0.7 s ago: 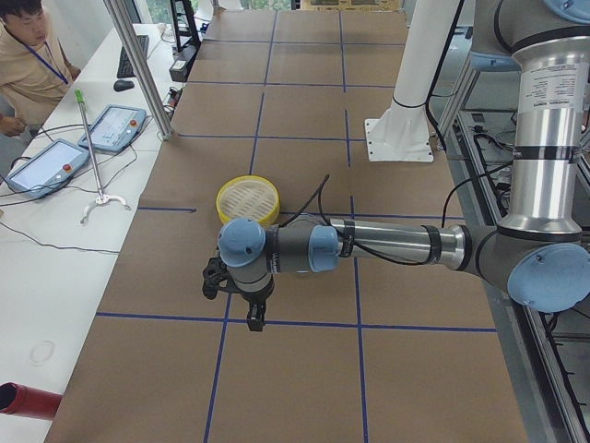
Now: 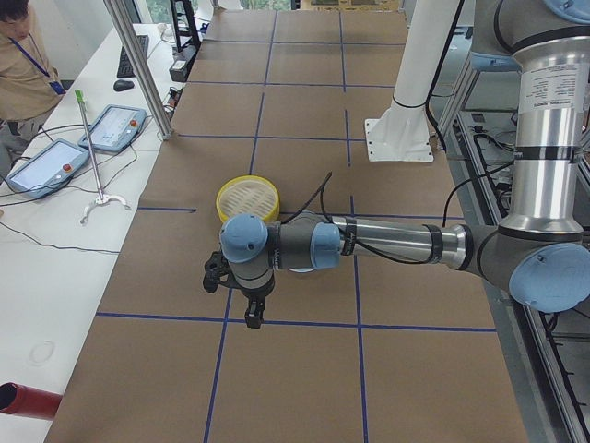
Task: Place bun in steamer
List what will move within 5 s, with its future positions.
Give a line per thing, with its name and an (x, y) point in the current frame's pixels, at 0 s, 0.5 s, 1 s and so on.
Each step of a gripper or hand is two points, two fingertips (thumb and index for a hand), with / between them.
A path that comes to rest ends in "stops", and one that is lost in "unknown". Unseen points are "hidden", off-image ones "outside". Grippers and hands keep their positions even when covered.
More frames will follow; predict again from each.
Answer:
white bun: hidden hidden hidden hidden hidden (308, 252) (308, 252) (308, 252) (308, 252) (298, 236) (286, 216)
black robot gripper: (253, 328)/(257, 316) (252, 307)/(257, 296) (252, 287)/(256, 277) (261, 275)/(267, 265) (276, 267)/(283, 257) (292, 259)/(299, 249) (297, 259)/(304, 249) (298, 259)/(305, 250) (300, 258)/(306, 251) (291, 242)/(297, 235) (280, 221)/(285, 214)
person's hand: outside outside (14, 124)/(14, 130) (14, 124)/(14, 131) (15, 124)/(15, 131) (16, 124)/(16, 132) (21, 129)/(22, 136) (24, 131)/(25, 138) (26, 133)/(27, 139) (33, 115)/(36, 122) (42, 92)/(46, 98)

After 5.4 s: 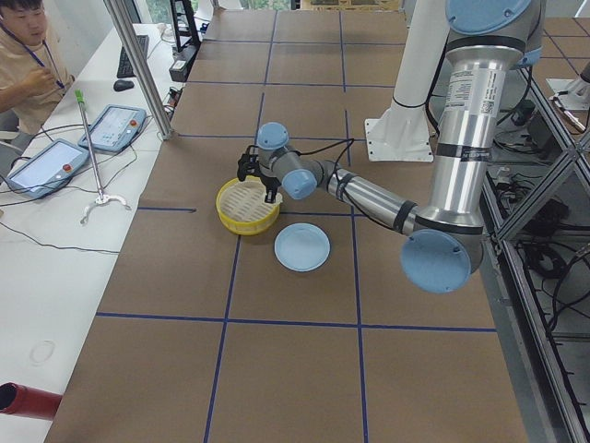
white bun: (275, 197) (262, 192) (257, 195) (254, 198) stops
black robot gripper: (269, 202)/(274, 196) (259, 197)/(262, 191) (256, 200)/(258, 194) (253, 203)/(255, 197) (253, 204)/(254, 196) (240, 205)/(242, 196) (234, 267)/(238, 256) (229, 329)/(234, 316) (239, 335)/(244, 321) (250, 336)/(254, 323) (261, 338)/(264, 325)
person's hand: (50, 71)/(55, 78) (40, 45)/(40, 39) (38, 44)/(37, 38) stops

